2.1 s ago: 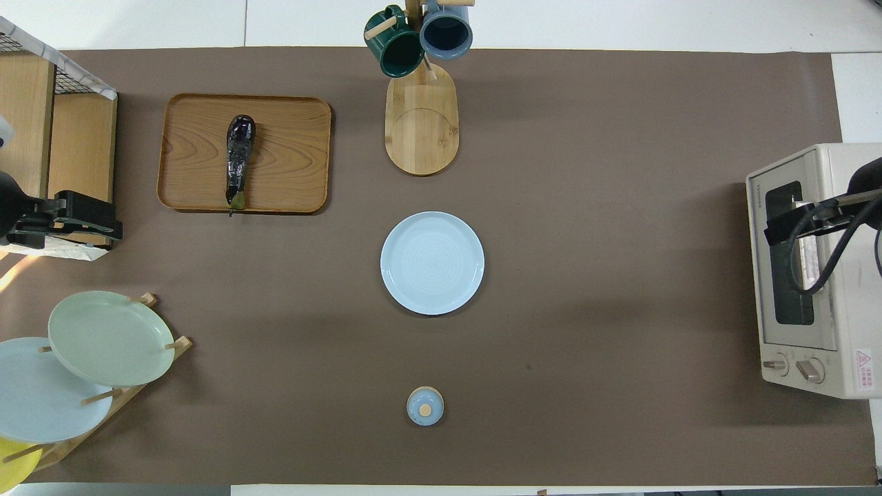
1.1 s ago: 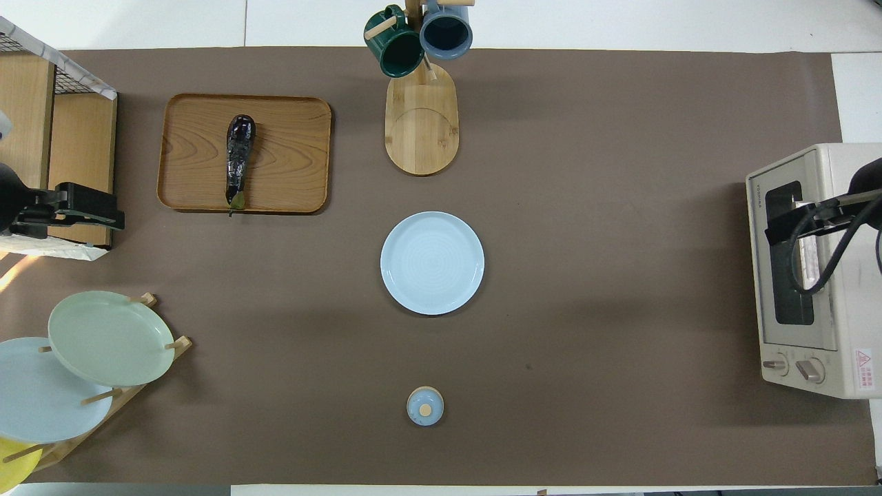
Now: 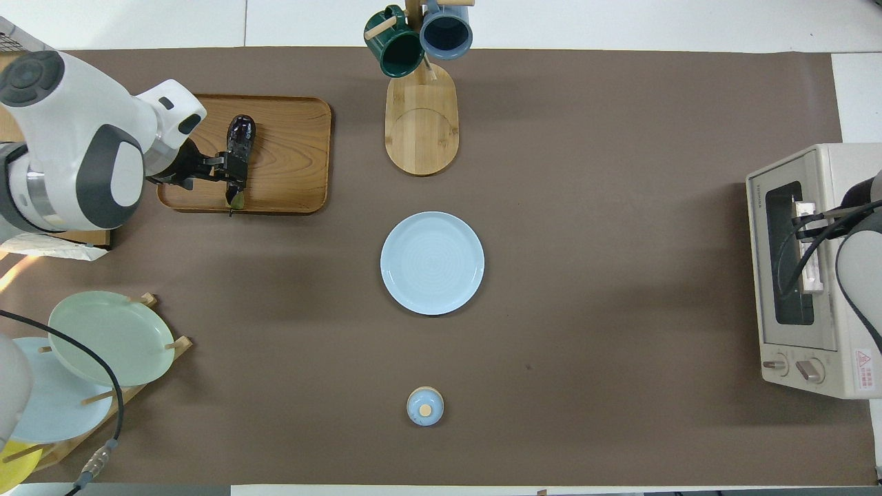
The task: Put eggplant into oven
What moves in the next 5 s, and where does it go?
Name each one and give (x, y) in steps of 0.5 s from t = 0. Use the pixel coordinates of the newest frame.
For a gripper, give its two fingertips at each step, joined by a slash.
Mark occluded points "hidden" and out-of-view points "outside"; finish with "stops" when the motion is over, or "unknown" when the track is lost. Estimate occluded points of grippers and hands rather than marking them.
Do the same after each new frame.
dark purple eggplant: (238, 161) (238, 161) (238, 161) (240, 161) (241, 163) (252, 174) (272, 195) (386, 247) (427, 269) (438, 274) (438, 274)
toaster oven door with glass window: (791, 252) (791, 252) (787, 252) (747, 253) (721, 258) (716, 259) stops
robot's left gripper: (239, 179)/(190, 182) (257, 181)/(211, 180) (256, 177)/(210, 173) (250, 176)/(220, 173) (243, 176)/(228, 174) (228, 179)/(212, 178) (279, 214)/(260, 213) (395, 258)/(378, 258) (430, 281)/(414, 281) (444, 286)/(429, 287) (419, 259)/(368, 263)
robot's right gripper: (808, 233)/(807, 234) (814, 244)/(813, 244) (804, 244)/(803, 244) (731, 248)/(731, 248) (678, 252)/(677, 252) (663, 255)/(662, 255) (637, 255)/(636, 255) (649, 244)/(629, 246) (668, 241)/(618, 247) (668, 227)/(617, 238) (658, 231)/(606, 233)

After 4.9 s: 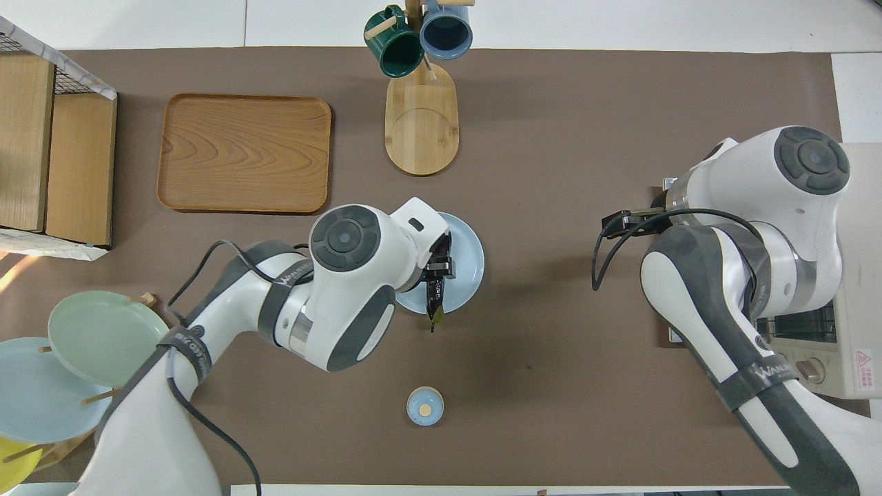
dark purple eggplant: (438, 274) (438, 274) (438, 274) (438, 274) (437, 274) (484, 246) (617, 208) hidden hidden hidden (787, 245)
light blue plate: (433, 263) (433, 263) (433, 263) (433, 263) (431, 263) (464, 240) (617, 203) hidden (797, 247) (789, 252) (778, 251)
robot's left gripper: (439, 272)/(398, 275) (291, 211)/(234, 218) (177, 212)/(117, 214) (158, 220)/(94, 222) (130, 233)/(60, 232) (122, 232)/(49, 231) (129, 237)/(58, 236) (125, 231)/(52, 230) stops
robot's right gripper: (663, 229)/(611, 232) (611, 232)/(558, 237) (443, 242)/(388, 249) (402, 256)/(357, 264) (397, 265)/(381, 268) (415, 253)/(413, 254) (560, 217)/(558, 217) (680, 255)/(678, 256) (755, 266)/(754, 267) (743, 274)/(741, 274) (755, 268)/(737, 275)

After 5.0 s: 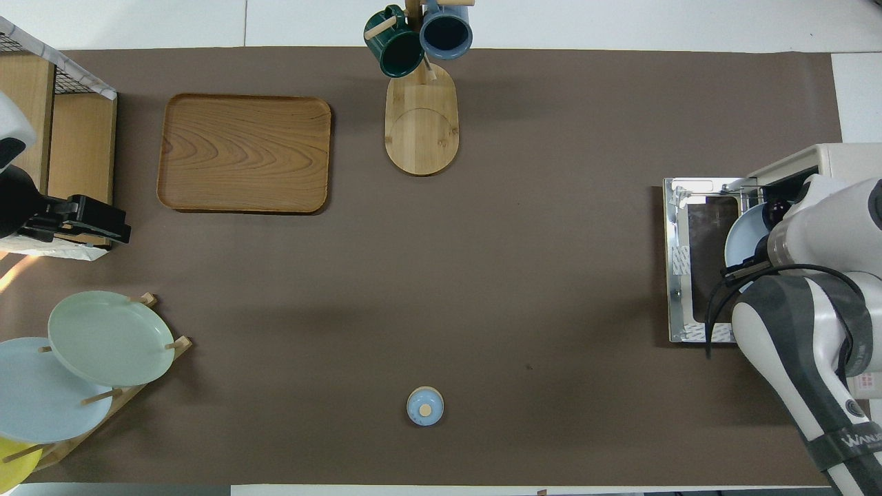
dark purple eggplant: (787, 245) hidden (806, 247) (806, 247) hidden hidden hidden hidden hidden hidden hidden
light blue plate: (777, 251) hidden (791, 258) (792, 258) (799, 258) hidden hidden hidden hidden hidden hidden
toaster oven door with glass window: (714, 259) (714, 259) (714, 259) (717, 257) (749, 253) (791, 252) stops
robot's right gripper: (754, 267)/(736, 274) (669, 246)/(668, 246) (656, 255)/(655, 255) (664, 253)/(663, 253) (718, 236)/(718, 237) (806, 233)/(805, 233) (819, 230)/(788, 243) (840, 221)/(773, 241) (823, 221)/(756, 241) (829, 223)/(761, 240) (841, 217)/(770, 231)

